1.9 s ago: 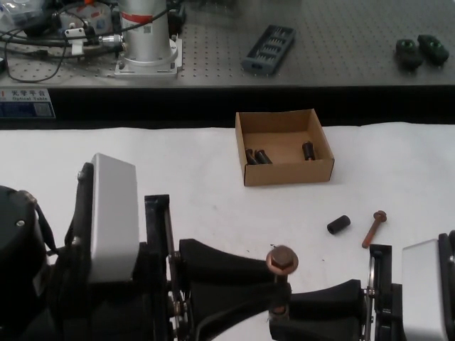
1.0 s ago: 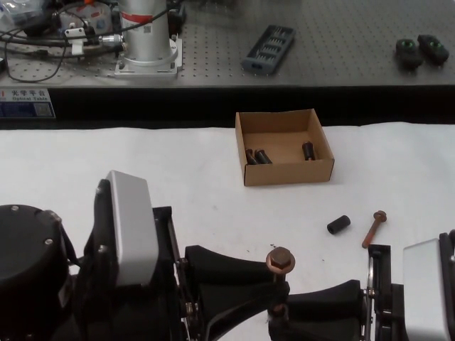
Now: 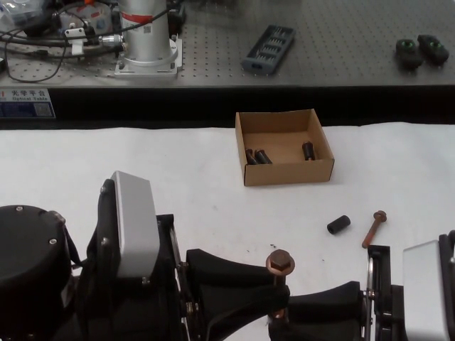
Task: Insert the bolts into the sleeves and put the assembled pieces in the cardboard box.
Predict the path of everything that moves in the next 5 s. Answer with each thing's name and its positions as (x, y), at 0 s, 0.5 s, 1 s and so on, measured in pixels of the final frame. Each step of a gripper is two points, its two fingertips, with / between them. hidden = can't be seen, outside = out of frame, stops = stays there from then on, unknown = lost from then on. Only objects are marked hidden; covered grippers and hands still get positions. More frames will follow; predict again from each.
rusty bolt: (279, 283) (278, 286) (277, 289) (276, 292) (276, 297) (284, 293) (293, 288) (303, 283) (338, 196) (384, 115) (371, 89)
black sleeve: (279, 320) (278, 319) (277, 317) (276, 316) (276, 312) (284, 302) (293, 292) (303, 281) (338, 191) (387, 114) hidden
robot's left gripper: (271, 286)/(275, 294) (269, 293)/(272, 302) (267, 297)/(270, 306) (266, 299)/(270, 307) (267, 297)/(270, 305) (261, 279)/(276, 311) (270, 251)/(286, 281) (240, 246)/(240, 247) (183, 235)/(184, 236) (167, 243)/(167, 244) (166, 240)/(166, 240)
robot's right gripper: (279, 317)/(281, 306) (279, 321)/(281, 310) (278, 318)/(280, 307) (277, 317)/(280, 305) (277, 314)/(280, 302) (277, 312)/(280, 300) (282, 304)/(285, 294) (301, 277)/(307, 270) (339, 181)/(348, 179) (389, 103)/(398, 103) (372, 78)/(380, 79)

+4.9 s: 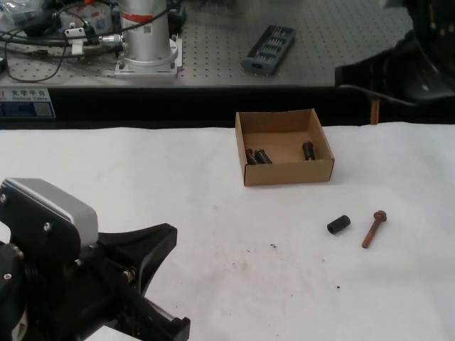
rusty bolt: (376, 90) (349, 83) (327, 106) (315, 132) (312, 141) (306, 146) (286, 150) (272, 153) (272, 153) hidden hidden
black sleeve: hidden (338, 74) (327, 102) (315, 126) (312, 135) (305, 142) (285, 148) (271, 152) (271, 153) hidden hidden
robot's left gripper: (166, 240)/(167, 240) (174, 247)/(174, 247) (175, 249)/(175, 249) (174, 248)/(175, 249) (174, 248)/(175, 249) (174, 248)/(175, 249) (174, 248)/(175, 249) (174, 248)/(175, 249) (176, 250)/(177, 251) (217, 239)/(217, 240) (260, 202)/(282, 216)
robot's right gripper: (376, 82)/(384, 82) (351, 68)/(358, 68) (324, 107)/(330, 107) (317, 122)/(323, 123) (314, 130)/(320, 131) (310, 135)/(318, 136) (299, 130)/(313, 133) (298, 92)/(312, 95) (348, 119)/(367, 119) (400, 172)/(421, 171) outside

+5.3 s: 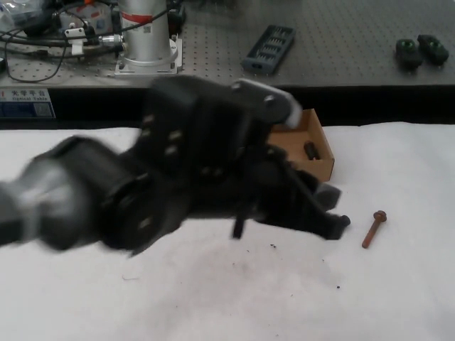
rusty bolt: (374, 228) (374, 228) (374, 228) (374, 228) (374, 228) (374, 228) (372, 227) (376, 186) (309, 167) (234, 190) (198, 234)
robot's left gripper: (311, 194)/(328, 203) (361, 200)/(377, 206) (368, 204)/(382, 211) (359, 208)/(376, 217) (373, 208)/(389, 218) (369, 222)/(385, 232) (376, 227)/(380, 229) (387, 207)/(392, 209) (292, 147)/(298, 150) (247, 173)/(252, 177) (188, 272)/(193, 277)

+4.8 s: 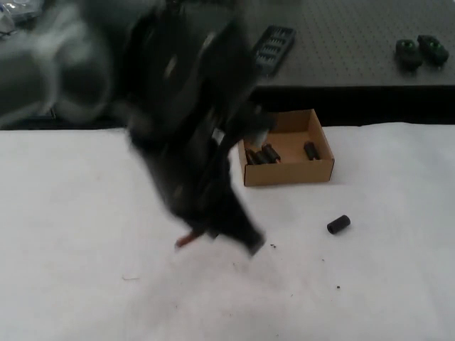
rusty bolt: (198, 234) hidden hidden hidden hidden hidden hidden hidden hidden hidden (190, 302)
robot's left gripper: (212, 219)/(217, 223) (162, 335)/(167, 340) (168, 337)/outside outside (163, 337)/outside (161, 339)/outside (177, 332)/outside outside outside (174, 326)/(179, 331) (211, 274)/(218, 278)

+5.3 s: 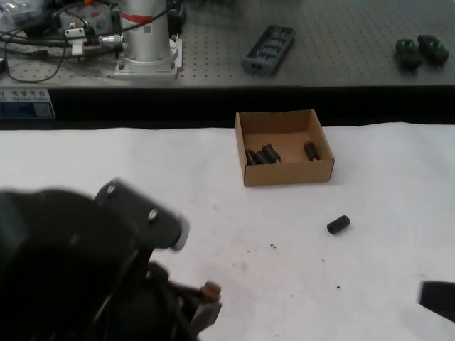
rusty bolt: (201, 314) (208, 337) (201, 336) (195, 336) (195, 334) (196, 334) (196, 334) (196, 334) (197, 332) (197, 332) (195, 336)
robot's left gripper: (199, 309)/(205, 313) (197, 340)/outside (188, 331)/(195, 336) outside (184, 337)/outside (185, 337)/outside (185, 337)/outside (185, 337)/outside (187, 334)/(193, 339) (187, 334)/(193, 339) (185, 337)/outside
robot's right gripper: (434, 292)/(449, 296) (365, 223)/(383, 230) (356, 187)/(372, 197) (351, 222)/(365, 233) (296, 157)/(302, 171) (299, 147)/(305, 163) (340, 167)/(357, 178) (348, 224)/(365, 232) (341, 215)/(358, 225) (336, 213)/(352, 223) (345, 218)/(363, 226)

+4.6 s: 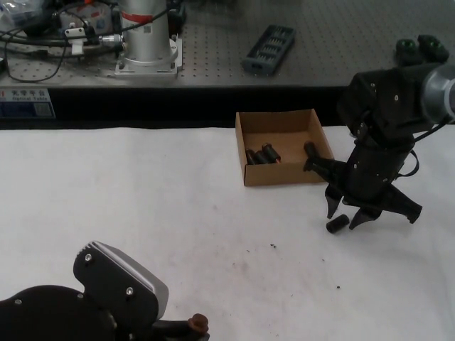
robot's right gripper: (337, 213)/(353, 222) (347, 221)/(365, 228) (361, 241)/(380, 247) (361, 241)/(380, 248) (359, 242)/(378, 248) (349, 240)/(367, 248) (333, 207)/(349, 218) (332, 201)/(347, 213) (336, 205)/(351, 217) (331, 211)/(345, 223) (329, 218)/(343, 229)

